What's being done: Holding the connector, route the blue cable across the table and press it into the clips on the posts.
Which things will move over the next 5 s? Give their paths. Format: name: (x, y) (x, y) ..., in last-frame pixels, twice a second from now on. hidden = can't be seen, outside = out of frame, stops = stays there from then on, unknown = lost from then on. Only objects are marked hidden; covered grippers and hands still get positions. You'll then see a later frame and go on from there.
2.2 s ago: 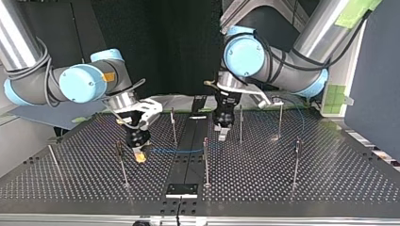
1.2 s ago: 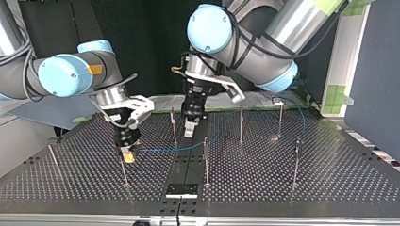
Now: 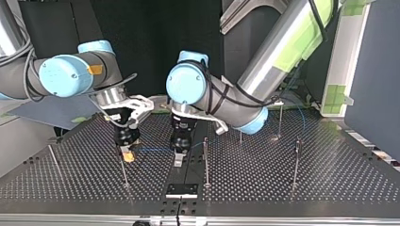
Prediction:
robot's left gripper: (179, 160) (182, 156) (181, 154) (187, 142) (187, 130) (189, 112) (190, 102) (182, 110) (183, 114) (186, 121) (186, 121)
robot's right gripper: (134, 152) (134, 152) (135, 151) (141, 140) (147, 124) (146, 117) (149, 110) (148, 111) (147, 113) (145, 114) (142, 116)

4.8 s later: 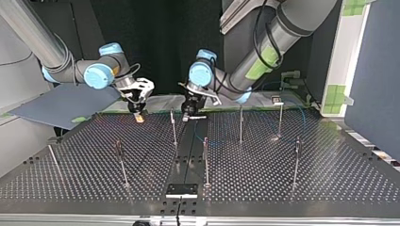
robot's left gripper: (186, 120) (192, 128) (188, 128) (191, 119) (184, 108) (166, 103) (155, 92) (155, 98) (152, 107) (155, 116) (153, 121)
robot's right gripper: (143, 116) (139, 119) (138, 122) (138, 122) (136, 120) (129, 117) (127, 118) stops

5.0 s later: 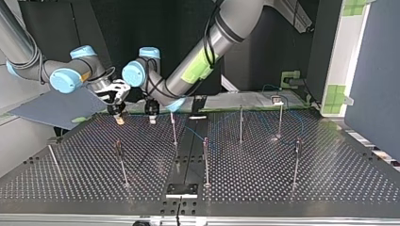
blue cable with connector: (219, 120) (218, 121) (214, 123) (211, 124) (208, 125) stops
robot's left gripper: (153, 121) (151, 123) (151, 125) (144, 132) (140, 137) (140, 135) (141, 144) (143, 154) (145, 157) (143, 153) (144, 145)
robot's right gripper: (124, 118) (122, 121) (114, 130) (100, 139) (91, 144) (93, 144) (92, 144) (92, 146) stops

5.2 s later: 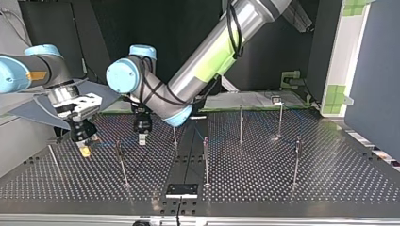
robot's left gripper: (143, 139) (136, 137) (140, 139) (143, 139) (146, 124) (155, 115) (161, 104) (178, 87) (189, 75) (201, 61) (210, 50)

